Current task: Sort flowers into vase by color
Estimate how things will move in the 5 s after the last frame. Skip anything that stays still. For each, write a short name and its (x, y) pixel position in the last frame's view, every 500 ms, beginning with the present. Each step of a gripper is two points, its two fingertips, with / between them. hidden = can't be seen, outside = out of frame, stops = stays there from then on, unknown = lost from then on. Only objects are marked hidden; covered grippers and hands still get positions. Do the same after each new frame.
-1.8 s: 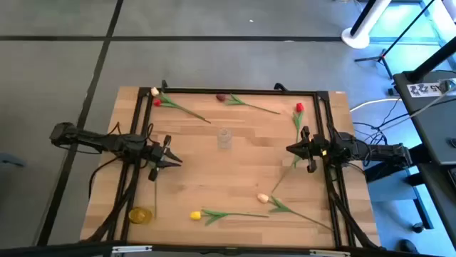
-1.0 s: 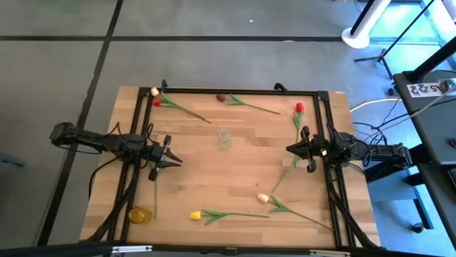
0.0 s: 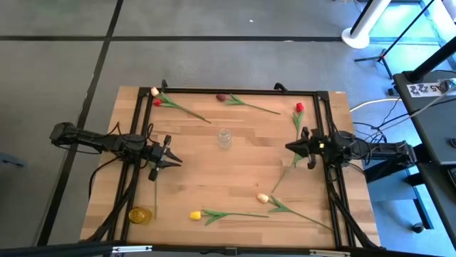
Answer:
red tulip: (298, 128) (298, 128) (298, 128) (298, 128) (298, 128) (285, 117) (268, 102) (248, 95) (231, 101) (223, 117) (215, 122)
robot's left gripper: (182, 163)/(181, 166) (182, 163)/(181, 166) (182, 163)/(181, 166) (182, 163)/(181, 166) (182, 163)/(181, 165) (183, 160)/(182, 163) (183, 160)/(182, 162) (181, 160)/(180, 163) (178, 156)/(177, 157) (182, 140)/(182, 142) (187, 128)/(188, 131)
robot's right gripper: (285, 148)/(285, 147) (273, 147)/(273, 146) (285, 131)/(286, 131) (298, 112)/(307, 114) (295, 124)/(301, 125) (298, 118)/(298, 118) (271, 85)/(271, 85) (243, 94)/(244, 94) (228, 98)/(228, 98) (218, 116)/(221, 113) (233, 126)/(238, 117)

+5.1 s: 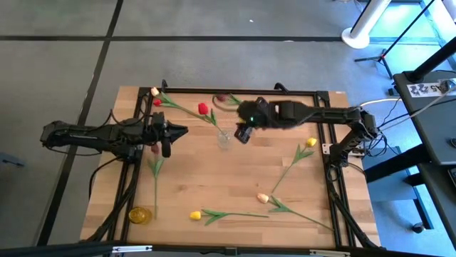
dark purple tulip: (241, 103) (241, 103) (241, 103) (242, 94) (239, 80) (223, 111) (209, 134) (207, 139) (212, 130) (225, 146) (227, 145)
robot's left gripper: (187, 129)/(188, 131) (187, 129)/(188, 131) (186, 122)/(187, 123) (187, 121)/(187, 123) (178, 132)/(177, 135) (190, 152)/(189, 155) (217, 150)/(216, 156) (219, 141)/(218, 151) (223, 142)/(223, 142) (230, 157)/(230, 157) (229, 156)/(229, 159)
robot's right gripper: (237, 122)/(244, 114) (255, 105)/(259, 101) (261, 114)/(263, 110) (260, 109)/(261, 109) (255, 107)/(255, 106) (245, 145)/(245, 145) (233, 161)/(233, 161) (227, 161)/(227, 161) (228, 161)/(228, 159) (224, 156)/(225, 146) (222, 149)/(222, 149)

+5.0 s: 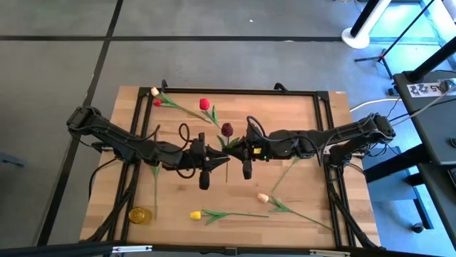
dark purple tulip: (227, 145) (225, 135) (223, 125) (222, 117) (223, 123) (224, 129) stops
dark purple tulip: (155, 173) (155, 173) (155, 173) (155, 173) (155, 173) (155, 173) (165, 167) (191, 159) (215, 157) (227, 155) (227, 159)
robot's left gripper: (229, 156)/(229, 159) (188, 162)/(190, 166) (168, 172)/(170, 174) (156, 177)/(159, 178) (153, 171)/(159, 172) (153, 170)/(158, 170) (161, 166)/(161, 166) (194, 165)/(194, 165) (218, 164)/(218, 164) (231, 162)/(231, 162) (229, 166)/(229, 166)
robot's right gripper: (222, 149)/(222, 149) (226, 113)/(226, 113) (222, 105)/(222, 105) (216, 116)/(218, 114) (225, 128)/(232, 116) (232, 125)/(240, 111) (238, 122)/(245, 108) (245, 136)/(248, 119) (243, 164)/(240, 144) (229, 163)/(228, 151) (224, 161)/(224, 156)

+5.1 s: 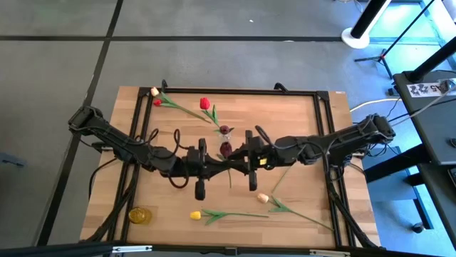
dark purple tulip: (227, 160) (232, 150) (237, 111) (229, 108) (231, 103) (227, 109) (226, 109) (225, 112) (221, 120) (215, 119) (215, 119)
robot's left gripper: (229, 166)/(229, 167) (216, 167)/(216, 172) (189, 168)/(190, 171) (188, 166)/(189, 168) (187, 166)/(188, 167) (188, 159)/(190, 160) (189, 153)/(191, 155) (189, 151)/(192, 153) (187, 135)/(192, 137) (179, 117)/(184, 115) (174, 108)/(178, 105)
robot's right gripper: (221, 164)/(221, 160) (224, 151)/(224, 150) (230, 108)/(230, 108) (222, 107)/(222, 106) (225, 99)/(225, 99) (220, 109)/(221, 108) (224, 100)/(224, 100) (220, 111)/(220, 110) (226, 123)/(231, 113) (247, 121)/(254, 108) (253, 116)/(262, 105)

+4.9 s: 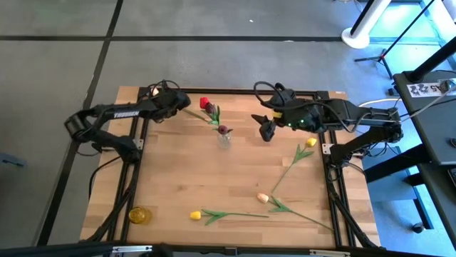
red tulip: (177, 109) (177, 109) (177, 105) (184, 122) (186, 151) (188, 162) (197, 147) (210, 146) (219, 138) (234, 128) (244, 100)
robot's left gripper: (175, 108)/(180, 105) (172, 111)/(176, 106) (176, 110)/(179, 106) (185, 124)/(185, 124) (195, 149)/(195, 150) (189, 175)/(189, 175) (198, 152)/(198, 152) (212, 158)/(212, 158) (213, 150)/(213, 152) (187, 150)/(187, 155) (185, 152)/(186, 156)
robot's right gripper: (252, 115)/(261, 104) (254, 113)/(262, 101) (260, 106)/(265, 93) (262, 105)/(268, 93) (262, 104)/(267, 91) (253, 114)/(256, 102) (222, 157)/(223, 142) (210, 155)/(212, 141) (208, 146)/(208, 146) (240, 129)/(240, 128) (241, 97)/(241, 97)

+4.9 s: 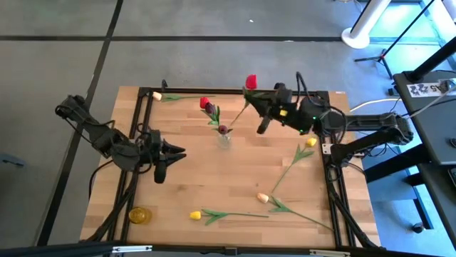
red tulip: (246, 99) (236, 102) (230, 108) (232, 116) stops
yellow tulip: (222, 216) (222, 216) (222, 216) (222, 216) (222, 216) (222, 218) (222, 219) (221, 218) (221, 218) (225, 208) (232, 196)
robot's left gripper: (185, 150)/(186, 155) (185, 159)/(186, 163) (183, 162)/(184, 165) (183, 180)/(184, 185) (197, 206)/(196, 214) (210, 208)/(209, 215) (205, 210)/(204, 216) (210, 207)/(211, 213) (206, 214)/(206, 219) (206, 210)/(206, 210) (223, 188)/(223, 188)
robot's right gripper: (245, 97)/(245, 97) (232, 98)/(232, 98) (230, 102)/(230, 102) (232, 118)/(236, 109) (250, 132)/(256, 119) (257, 146)/(264, 134) (259, 151)/(264, 138) (260, 153)/(264, 139) (263, 155)/(266, 141) (264, 164)/(266, 150) (252, 197)/(254, 185)

